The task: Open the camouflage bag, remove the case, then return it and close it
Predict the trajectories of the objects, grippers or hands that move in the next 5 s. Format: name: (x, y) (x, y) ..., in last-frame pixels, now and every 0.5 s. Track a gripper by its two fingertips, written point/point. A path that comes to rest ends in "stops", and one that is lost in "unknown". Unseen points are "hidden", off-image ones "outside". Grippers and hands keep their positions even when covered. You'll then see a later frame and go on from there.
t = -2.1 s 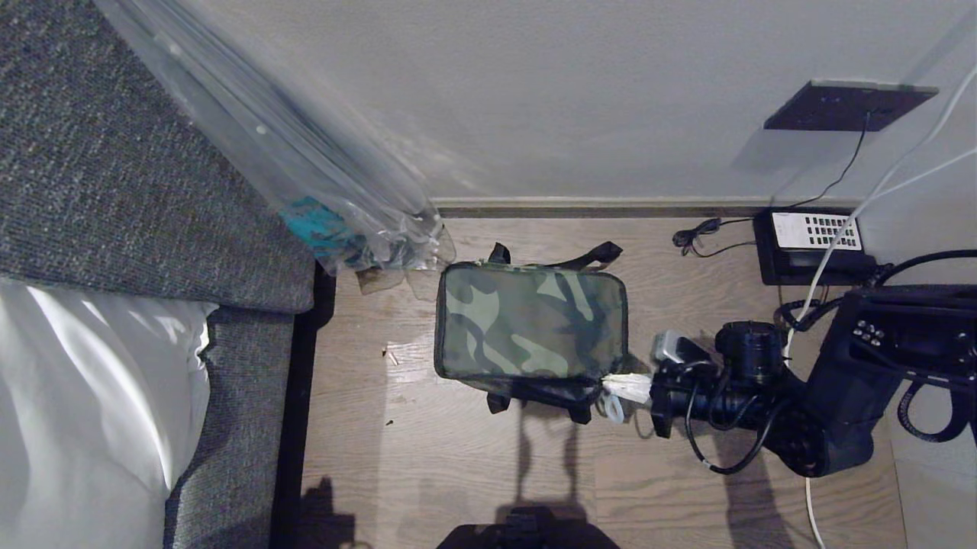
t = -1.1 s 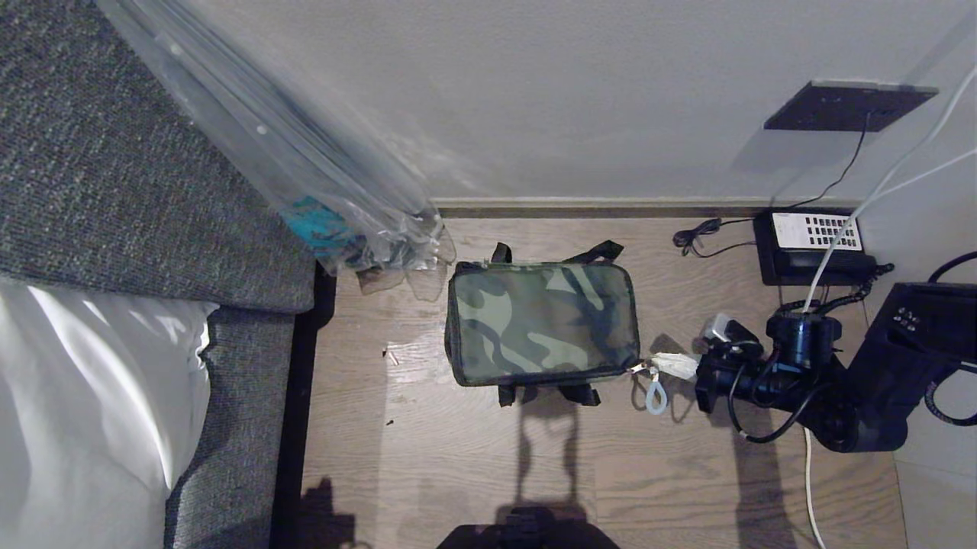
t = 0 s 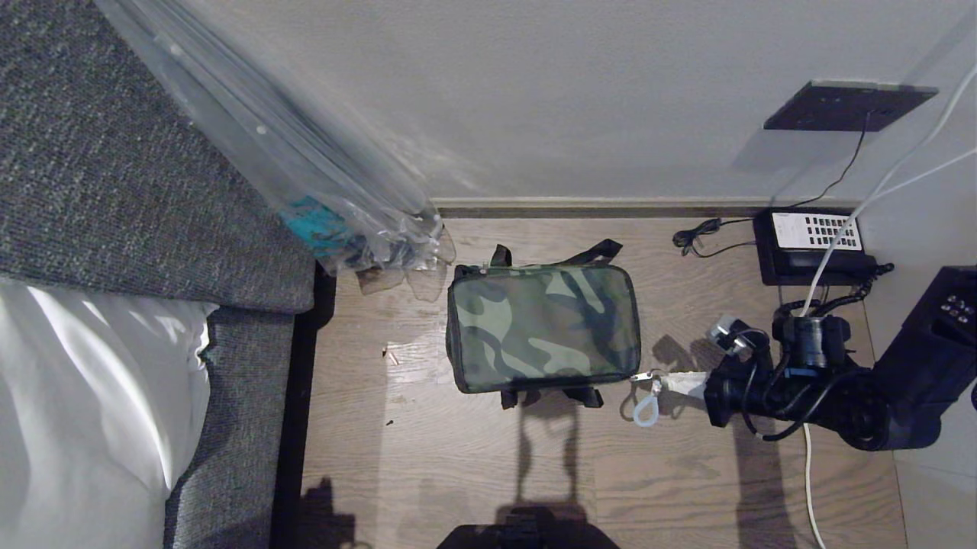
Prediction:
left gripper: outside outside outside outside outside outside (226, 359)/(222, 351) (336, 360)/(334, 352) (446, 361)/(446, 353) (507, 361)/(507, 353) (511, 360)/(511, 352)
right gripper: (661, 383)/(663, 377) (646, 360)/(648, 354) (655, 361)/(657, 355) (659, 361)/(661, 355) (654, 359)/(656, 353) (648, 358)/(650, 352) (647, 352)/(648, 346) (645, 347)/(647, 341) (644, 341)/(645, 335) (642, 349)/(645, 340) (642, 370)/(648, 357)

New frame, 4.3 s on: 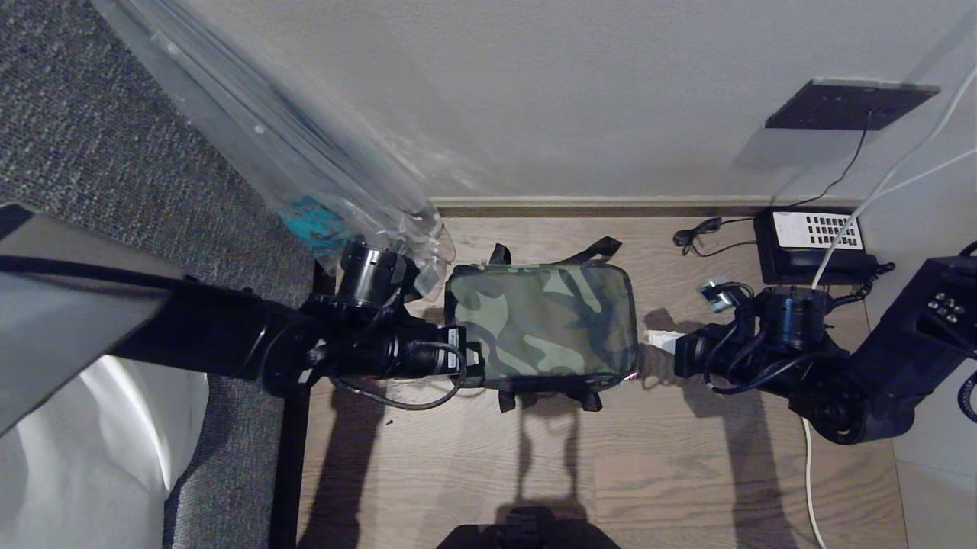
left gripper: (505, 361)/(505, 354) (509, 360)/(509, 353) (513, 359)/(513, 352) (516, 358)/(516, 350) (516, 354)/(516, 346) (516, 349)/(516, 342) stops
right gripper: (643, 339)/(644, 332) (642, 360)/(647, 349) (642, 381)/(649, 366) (640, 401)/(651, 381) (630, 399)/(646, 373) (620, 397)/(641, 364) (613, 394)/(635, 361) (617, 389)/(631, 369) (621, 383)/(626, 377) (627, 379)/(630, 374) (633, 374)/(635, 369)

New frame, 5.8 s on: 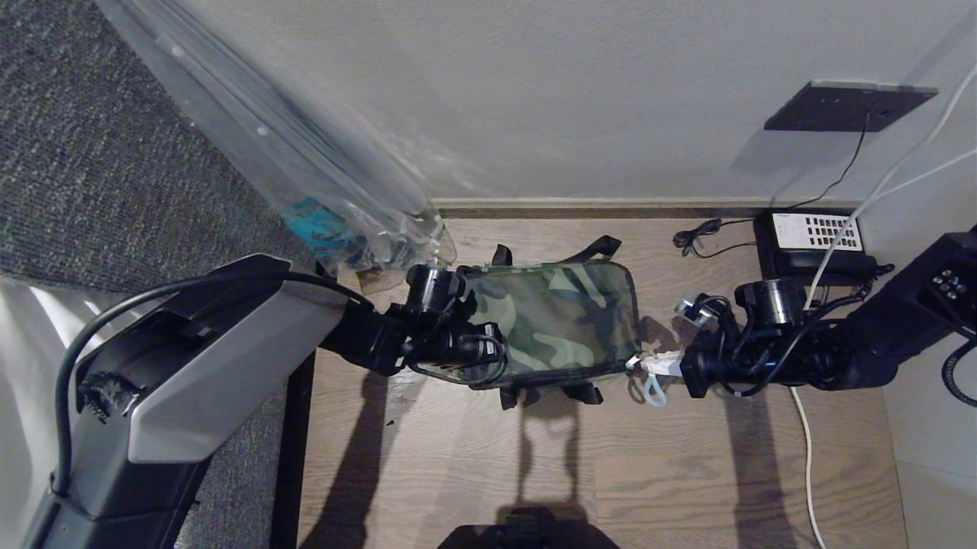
right gripper: (641, 364)/(643, 358) (657, 367)/(657, 361) (661, 368)/(661, 361) (665, 372)/(664, 366) (668, 379)/(667, 373) (656, 388)/(654, 382) (664, 413)/(664, 407) (664, 406)/(664, 400) (648, 400)/(659, 379) (626, 401)/(646, 369) (609, 396)/(632, 363)

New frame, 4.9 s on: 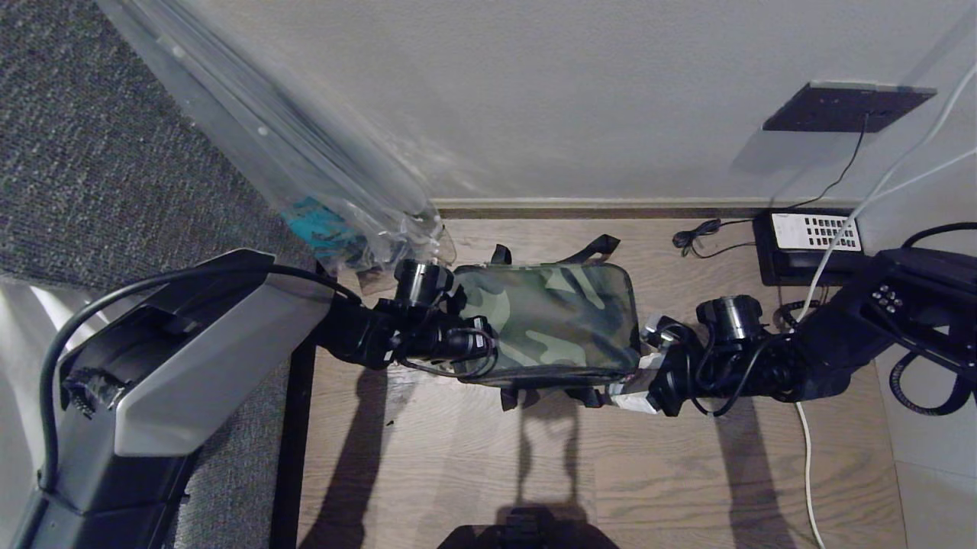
clear plastic umbrella: (290, 149) (290, 149) (290, 149) (290, 149) (290, 149) (290, 149) (290, 149) (282, 146) (235, 136) (198, 178) (316, 334)
left gripper: (513, 342)/(513, 334) (513, 342)/(513, 334) (513, 340)/(513, 332) (514, 340)/(514, 332) (514, 340)/(514, 332) (514, 340)/(514, 332) (509, 337)/(509, 330) (488, 318)/(488, 310) (443, 299)/(443, 291) (324, 355)/(322, 348) outside
right gripper: (609, 398)/(632, 363) (611, 392)/(632, 362) (618, 386)/(623, 378) (632, 382)/(633, 374) (644, 375)/(644, 369) (650, 369)/(650, 363) (650, 369)/(650, 363) (650, 369)/(650, 363) (652, 366)/(652, 360) (654, 357)/(654, 351) (656, 349)/(656, 343)

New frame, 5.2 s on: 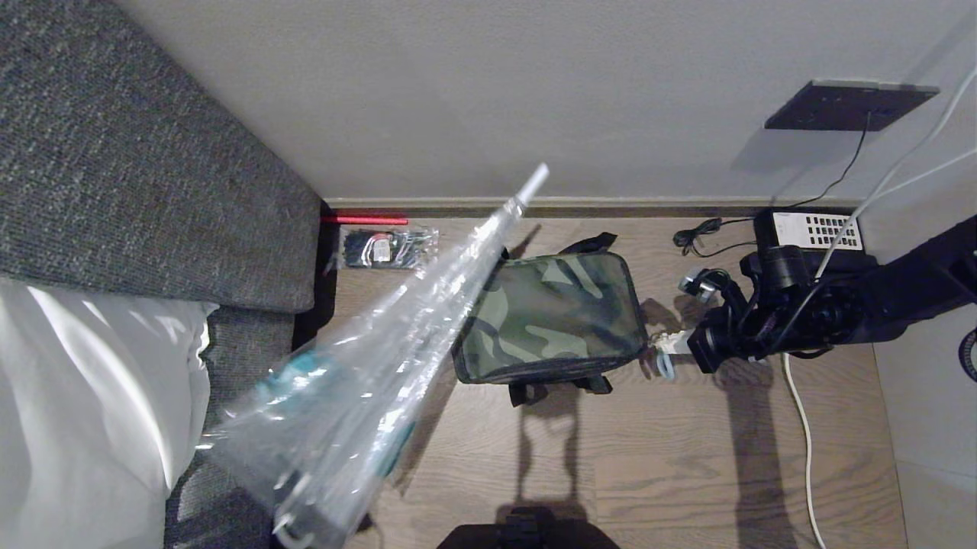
clear plastic umbrella: (363, 396) (382, 374) stops
right gripper: (656, 346)/(656, 340) (655, 345)/(655, 339) (654, 344)/(654, 338) (651, 345)/(651, 339) (652, 353)/(652, 347) (655, 356)/(655, 350) (656, 356)/(656, 350) (658, 356)/(656, 350) (655, 344)/(653, 338) (654, 334)/(651, 328) (647, 364)/(644, 358)

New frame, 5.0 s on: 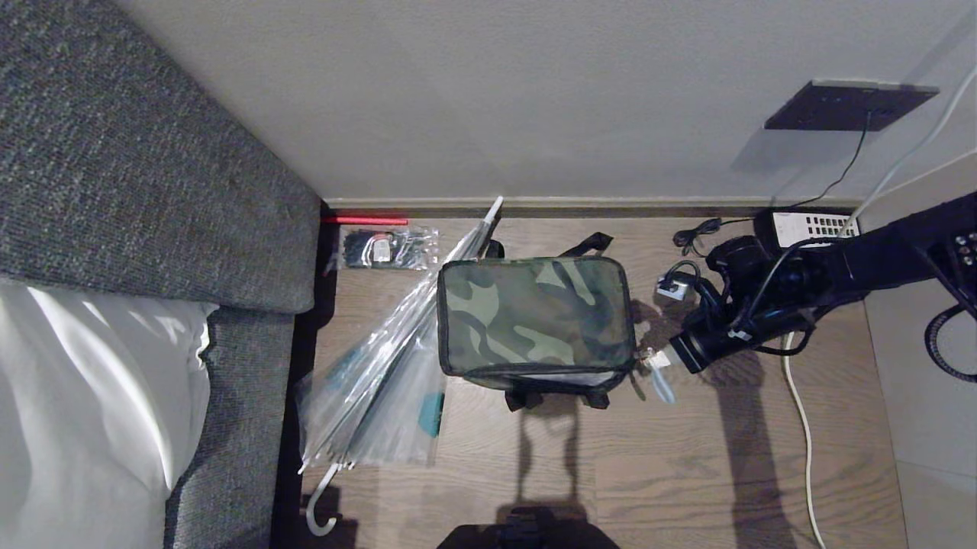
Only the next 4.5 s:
right gripper: (647, 364)/(644, 358) (640, 363)/(637, 357) (640, 348)/(638, 342) (638, 327)/(637, 321) (635, 308)/(633, 301) (633, 294)/(632, 288) (632, 281)/(631, 275) (633, 275)/(631, 269) stops

